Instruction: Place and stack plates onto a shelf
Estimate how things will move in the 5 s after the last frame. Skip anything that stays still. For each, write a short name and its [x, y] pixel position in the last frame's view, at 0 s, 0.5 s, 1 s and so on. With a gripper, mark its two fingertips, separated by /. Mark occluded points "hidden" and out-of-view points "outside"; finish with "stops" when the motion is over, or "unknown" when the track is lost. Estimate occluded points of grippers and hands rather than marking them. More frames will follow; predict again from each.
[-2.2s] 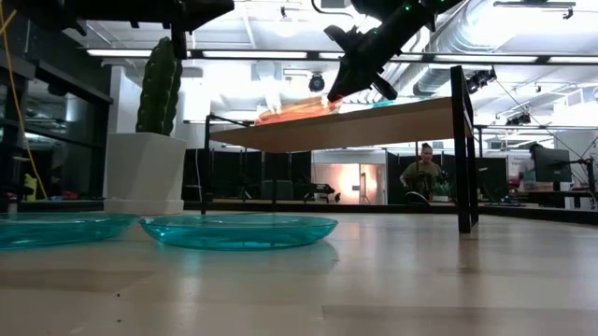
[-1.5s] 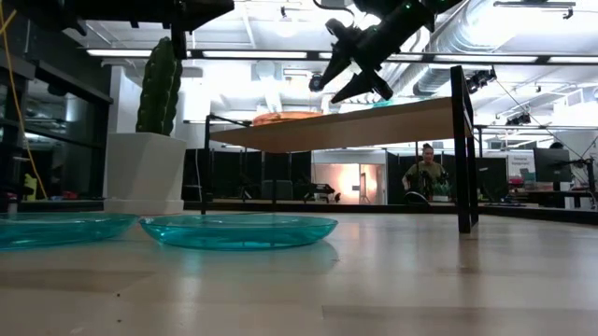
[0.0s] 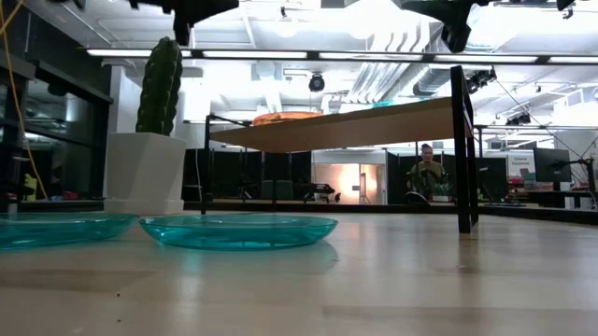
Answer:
translucent teal plate: [45, 230] [45, 230] [45, 230] [45, 230] [50, 230] [94, 176] [194, 41] [313, 47] [405, 82] [403, 88] [403, 96]
translucent teal plate: [238, 231] [238, 231] [238, 231] [238, 231] [247, 231] [254, 231] stops
robot's left gripper: [239, 3]/outside [201, 15]/outside [129, 143]/[105, 133] [132, 207]/[105, 209] [125, 231]/[103, 233] [120, 205]/[120, 205] [195, 54]/[195, 54] [328, 48]/[328, 48] [365, 82]/[365, 82] stops
robot's right gripper: outside/[403, 5] outside/[403, 5] outside/[404, 8] outside/[402, 17] outside/[403, 20] outside/[403, 21] outside/[400, 6] outside stops

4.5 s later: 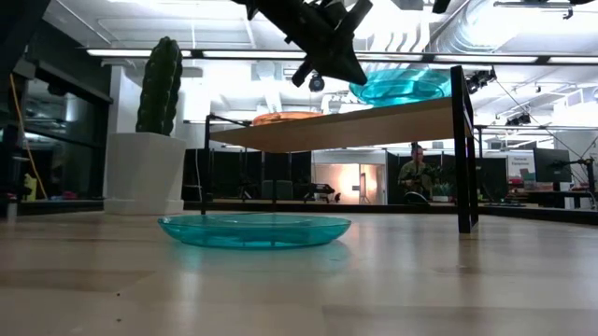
translucent teal plate: [403, 88] [403, 96] [401, 105] stops
robot's left gripper: [363, 82]/[363, 82] [361, 84]/[367, 80] [358, 75]/[368, 65] outside outside outside outside outside outside stops

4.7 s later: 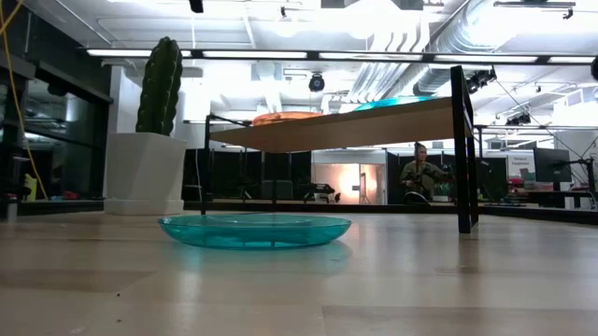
translucent orange plate: hidden hidden [591, 237] [591, 237] [590, 238] [586, 239] [534, 194] [449, 118] [365, 42] [315, 80] [300, 105]
robot's right gripper: outside outside outside outside outside outside outside outside [392, 20]/[392, 20] [351, 74]/[351, 74] [335, 96]/[335, 96]

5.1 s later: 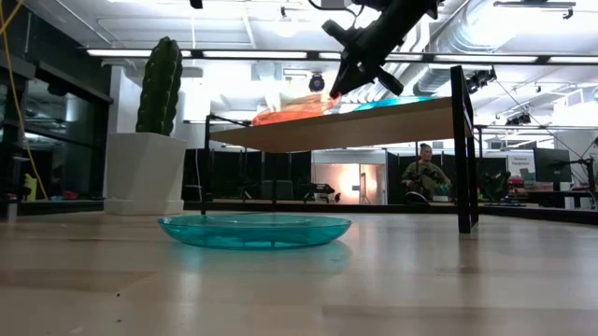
translucent teal plate: [254, 231] [254, 231] [254, 231] [254, 231] [254, 231] [254, 231] [254, 231] [254, 222] [257, 195] [271, 231] [277, 236]
translucent orange plate: [299, 107] [297, 109] [291, 115] stops
robot's left gripper: outside outside outside outside outside outside [253, 18]/outside [214, 169]/[221, 158] [212, 229]/[225, 221] [212, 229]/[223, 222] [245, 173]/[246, 173]
robot's right gripper: [334, 96]/[334, 96] [333, 96]/[334, 96] [326, 83]/[341, 96] [369, 50]/[380, 66] [394, 17]/[399, 40] outside/[398, 4] outside/[398, 3] outside/[399, 12] outside/[401, 18] stops

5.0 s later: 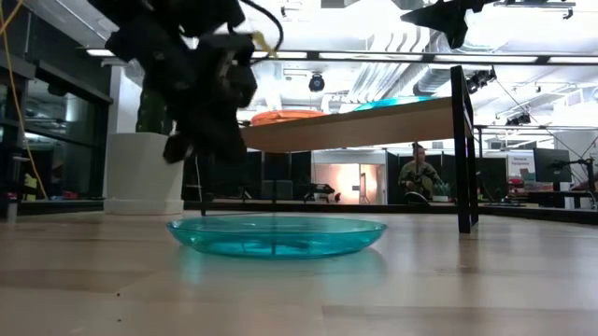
translucent teal plate: [277, 236] [277, 236] [277, 236] [276, 210] [275, 184] [291, 82] [334, 28] [406, 79] [405, 93] [401, 98] [400, 102]
robot's left gripper: [245, 173]/[246, 173] [267, 152]/[272, 139] [281, 217]/[287, 214] [274, 233]/[278, 232] [276, 203]/[276, 202] [264, 72]/[264, 72] [319, 31]/[319, 31] [367, 78]/[367, 78] [366, 87]/[366, 87] [363, 92]/[366, 90] [354, 83]/[364, 75]
robot's right gripper: outside/[401, 18] outside/[401, 19] outside/[402, 22] outside/[402, 23] outside/[402, 24] outside/[402, 25] outside outside outside stops

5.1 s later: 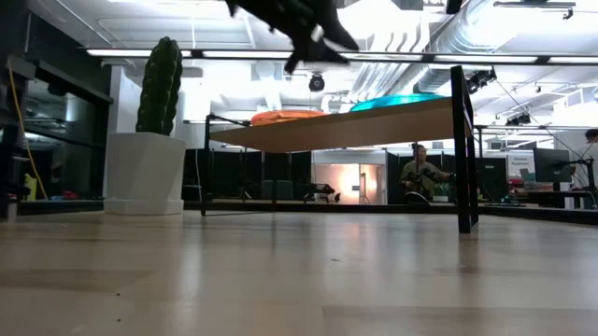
robot's left gripper: [350, 66]/[359, 55] outside outside [174, 22]/[174, 22] [169, 37]/[169, 37] [170, 44]/[170, 44] [171, 51]/[171, 50] [171, 52]/[171, 52] [171, 56]/[171, 56] [154, 85]/[154, 85] [143, 72]/[143, 72]
robot's right gripper: outside outside outside outside outside outside [484, 29]/[484, 29] [482, 67]/[482, 67] [479, 74]/[479, 74] stops

